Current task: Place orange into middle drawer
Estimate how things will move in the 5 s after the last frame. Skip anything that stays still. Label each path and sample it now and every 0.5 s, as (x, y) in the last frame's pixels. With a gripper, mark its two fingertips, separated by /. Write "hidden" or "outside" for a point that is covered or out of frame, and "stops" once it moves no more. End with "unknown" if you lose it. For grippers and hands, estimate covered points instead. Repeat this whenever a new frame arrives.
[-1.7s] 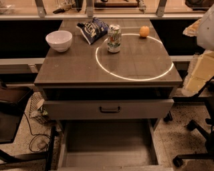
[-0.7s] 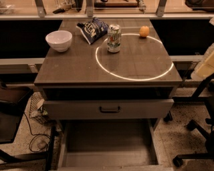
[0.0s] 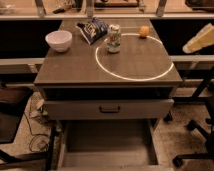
robot gripper: (184, 50)/(213, 10) (177, 40)/(211, 6) (166, 35)/(202, 4) (155, 33)/(190, 6) (149, 32)/(181, 11) (145, 32)/(176, 12) (140, 31)/(170, 13) (136, 31)/(165, 15) (135, 33)/(160, 18) (134, 34)/(156, 22) (135, 32)/(146, 26)

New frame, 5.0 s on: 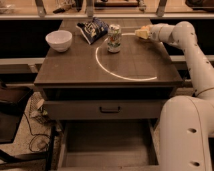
orange: (144, 32) (144, 31) (143, 31) (143, 31) (146, 26) (154, 23) (161, 27) (167, 34) (166, 49) (165, 68) (166, 90)
robot gripper: (135, 32)/(146, 26) (136, 32)/(142, 27) (136, 32)/(141, 28) (135, 32)/(140, 27) (138, 27)/(143, 22) (146, 25)/(152, 19) (152, 30)/(159, 22) (157, 38)/(164, 28) (156, 54)/(163, 43) (155, 73)/(159, 61) (158, 95)/(159, 83)

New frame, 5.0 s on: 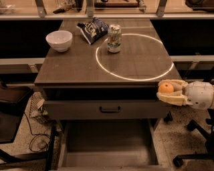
orange: (166, 90) (164, 95) (160, 110) (155, 129) (149, 148) (140, 146) (130, 144) (121, 143) (111, 144) (102, 143) (98, 144)
robot gripper: (158, 95)/(159, 83) (156, 101)/(157, 89) (152, 116)/(154, 104) (148, 136)/(149, 123) (144, 156)/(144, 142) (135, 153)/(135, 140) (125, 150)/(125, 138) (115, 148)/(116, 137) (106, 149)/(107, 138) (96, 149)/(97, 138) (93, 150)/(94, 139)

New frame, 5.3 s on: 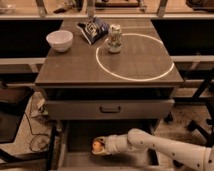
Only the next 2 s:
orange: (97, 146) (99, 148) (98, 149) (99, 150) (103, 150)
robot gripper: (92, 152)/(93, 141) (94, 154)/(95, 143) (93, 155)/(94, 144) (94, 158)/(95, 142) (96, 166)/(99, 133)

